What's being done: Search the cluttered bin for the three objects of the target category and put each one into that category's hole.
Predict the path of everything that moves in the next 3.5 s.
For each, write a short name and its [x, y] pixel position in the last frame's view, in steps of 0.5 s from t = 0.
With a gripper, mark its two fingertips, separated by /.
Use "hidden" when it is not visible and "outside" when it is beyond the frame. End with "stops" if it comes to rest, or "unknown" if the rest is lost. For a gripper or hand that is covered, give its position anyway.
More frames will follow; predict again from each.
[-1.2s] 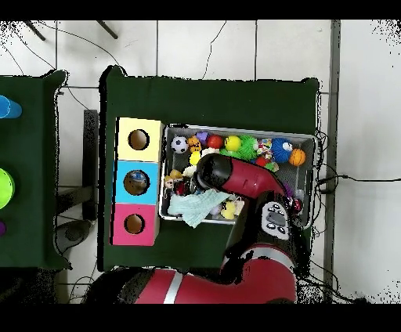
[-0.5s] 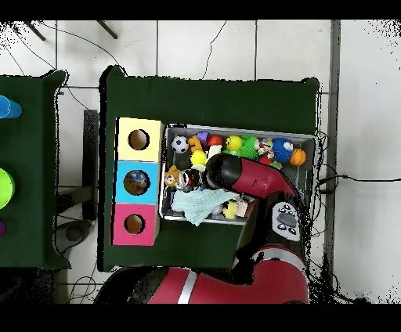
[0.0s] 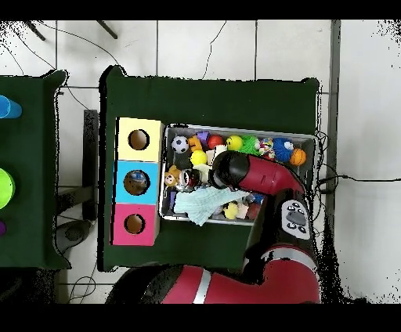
light blue cloth: [206, 204] [221, 206] [228, 206] [230, 207] [227, 207] stops
cream cloth: [217, 165] [234, 174] [243, 177] [245, 177] [243, 175] [243, 164] stops
plain yellow ball: [199, 158] [189, 158] [180, 162] stops
gripper: [233, 177]/[233, 177] [249, 183]/[249, 183] [258, 185]/[258, 185] [258, 185]/[258, 185] [255, 183]/[255, 183] [260, 161]/[260, 161] [269, 136]/[269, 136] [263, 126]/[263, 126]

